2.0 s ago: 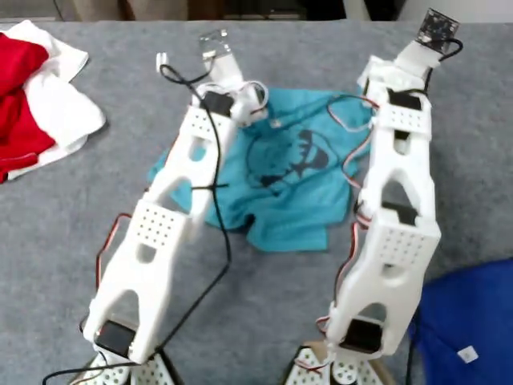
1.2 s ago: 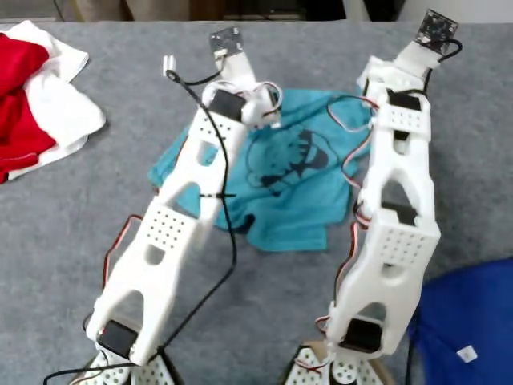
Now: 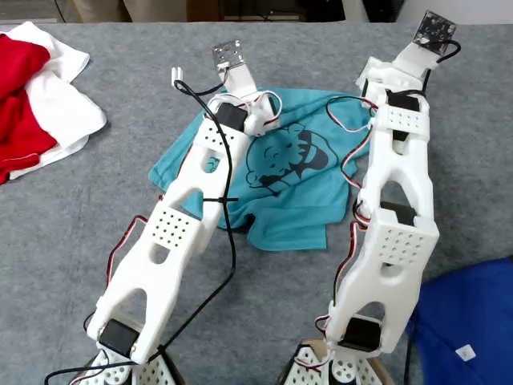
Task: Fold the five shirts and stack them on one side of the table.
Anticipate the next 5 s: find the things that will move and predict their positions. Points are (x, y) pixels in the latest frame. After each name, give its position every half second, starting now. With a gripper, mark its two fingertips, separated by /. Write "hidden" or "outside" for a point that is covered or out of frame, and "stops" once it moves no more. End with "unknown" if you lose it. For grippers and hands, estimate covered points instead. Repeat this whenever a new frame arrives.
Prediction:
teal printed T-shirt: (271, 162) (269, 159) (257, 134) (246, 111) (248, 136) (258, 128) (257, 132) (251, 145) (244, 152) (229, 124) (216, 113)
left gripper: (244, 120)/(248, 122) (219, 90)/(224, 91) (134, 42)/(140, 43) (42, 17)/(50, 15) outside outside outside outside outside (14, 85)/(22, 81) (21, 73)/(29, 68)

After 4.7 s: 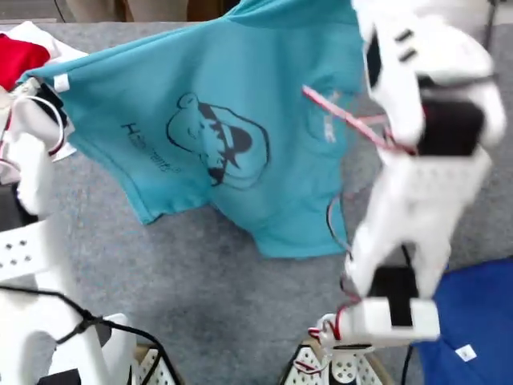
teal printed T-shirt: (222, 111) (212, 114) (196, 105) (214, 124) (240, 171) (225, 129) (200, 110) (195, 118) (232, 150) (259, 177) (261, 153)
left gripper: (14, 85)/(22, 81) (26, 66)/(34, 60) (0, 44)/(7, 36) outside outside (1, 106)/(9, 98) (1, 103)/(8, 95) outside outside outside outside

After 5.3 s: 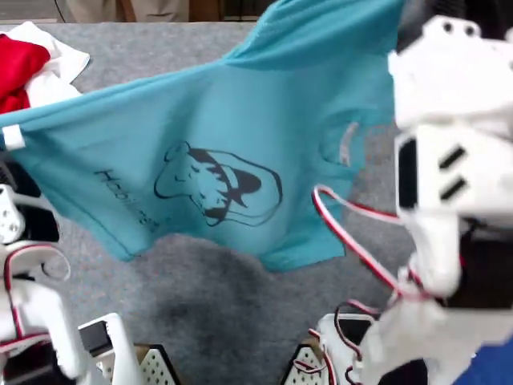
teal printed T-shirt: (240, 138) (190, 176) (176, 195) (186, 199) (190, 201) (190, 199) (190, 197) (199, 186) (212, 192) (224, 206) (232, 215)
left gripper: outside (1, 112)/(8, 106) (23, 115)/(32, 109) (61, 151)/(69, 147) (79, 179)/(87, 177) (80, 183)/(88, 181) (80, 184)/(87, 181) (81, 184)/(88, 181) (119, 189)/(126, 187) stops
right gripper: outside (358, 0)/(388, 0) (318, 30)/(346, 33) (265, 102)/(291, 104) (248, 147)/(270, 147) (250, 154)/(263, 154) (263, 148)/(270, 148) (288, 149)/(295, 149) (310, 200)/(318, 201) (331, 226)/(340, 228) (335, 219)/(354, 226)

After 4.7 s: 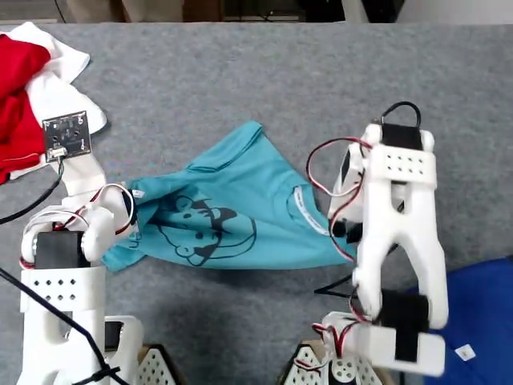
teal printed T-shirt: (229, 212) (233, 218) (235, 221) (235, 221) (235, 221) (235, 221) (235, 221) (235, 220) (235, 218) stops
right gripper: (339, 236)/(349, 239) (322, 192)/(344, 199) (277, 142)/(300, 151) (253, 128)/(276, 138) (252, 130)/(274, 140) (251, 129)/(272, 138) (252, 129)/(267, 136) (253, 128)/(263, 132) (252, 123)/(261, 127) (258, 116)/(275, 122) (257, 118)/(274, 124)

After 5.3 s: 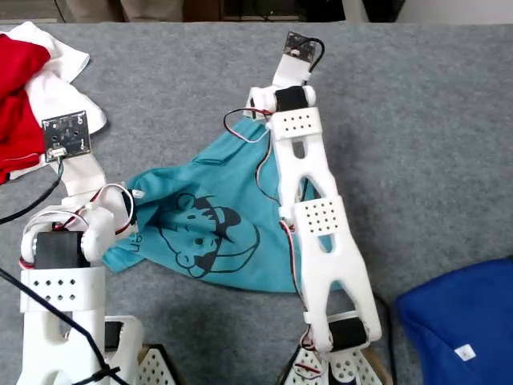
teal printed T-shirt: (235, 215) (235, 215) (235, 213) (234, 194) (227, 147) (228, 138) (236, 142) (258, 141) (259, 150) (250, 194) (228, 174)
left gripper: (119, 192)/(126, 190) (119, 192)/(126, 190) (119, 192)/(126, 190) (110, 177)/(118, 175) (64, 117)/(76, 113) (22, 96)/(32, 92) (7, 100)/(14, 97) (25, 118)/(38, 112) outside outside (43, 124)/(53, 119)
right gripper: (256, 122)/(271, 128) (257, 122)/(268, 126) (259, 115)/(266, 118) (272, 69)/(279, 71) (313, 3)/(321, 5) outside outside outside outside outside outside

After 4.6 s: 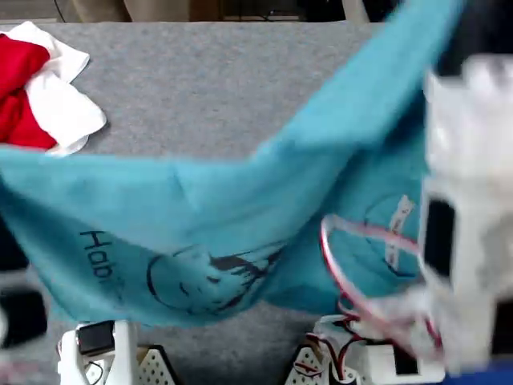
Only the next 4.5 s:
teal printed T-shirt: (248, 207) (224, 166) (224, 177) (232, 188) (242, 203) (240, 206) (240, 209) stops
left gripper: outside (43, 124)/(53, 119) (65, 147)/(73, 143) (82, 176)/(89, 174) (98, 206)/(105, 204) (103, 227)/(111, 225) (107, 242)/(114, 240) (110, 249)/(117, 246) (110, 249)/(117, 246) (110, 249)/(132, 240)
right gripper: outside outside (310, 14)/(318, 16) (320, 44)/(328, 46) (339, 104)/(347, 106) (345, 160)/(353, 162) (347, 208)/(355, 210) (347, 238)/(355, 240) (348, 259)/(356, 261) (344, 259)/(361, 262)

